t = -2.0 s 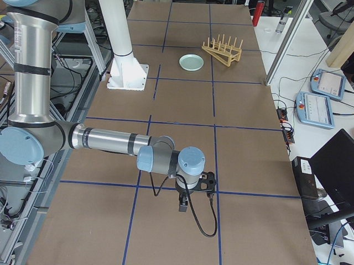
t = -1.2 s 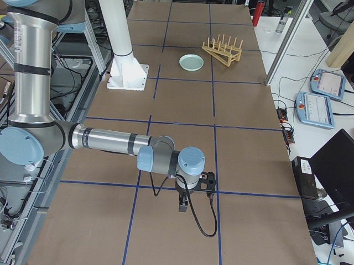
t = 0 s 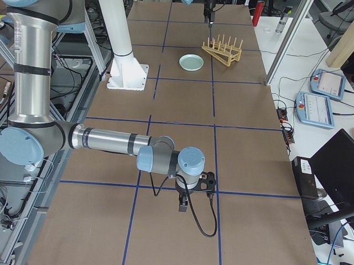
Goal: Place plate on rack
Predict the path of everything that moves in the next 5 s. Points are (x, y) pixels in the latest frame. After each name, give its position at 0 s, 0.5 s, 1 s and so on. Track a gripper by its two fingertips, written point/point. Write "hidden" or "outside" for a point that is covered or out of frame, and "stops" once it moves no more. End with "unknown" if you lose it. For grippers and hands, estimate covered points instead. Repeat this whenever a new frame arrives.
pale green plate: (191, 62) (191, 62) (191, 62) (191, 62) (191, 62) (194, 60) (196, 58) (204, 50) (216, 39) (227, 31) (238, 24)
robot's left gripper: (204, 37)/(209, 42) (198, 57)/(203, 65) (193, 65)/(197, 73) (194, 69)/(196, 74) (194, 70)/(195, 73) (195, 72)/(195, 72) (198, 67)/(198, 67) (207, 50)/(208, 50) (221, 30)/(222, 30) (232, 15)/(232, 15) (242, 12)/(242, 12)

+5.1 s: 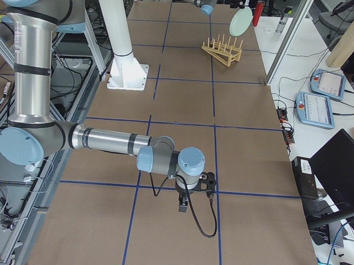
pale green plate: (241, 22) (239, 26) (238, 31) (235, 35) (233, 38) (233, 40) stops
robot's left gripper: (242, 13)/(242, 13) (241, 18)/(241, 18) (239, 22)/(240, 22) (237, 26)/(237, 26) (235, 29)/(236, 29) (232, 33)/(237, 26) (223, 26)/(228, 23) (214, 19)/(216, 21) (211, 7)/(209, 11) outside/(204, 2) outside/(203, 2)

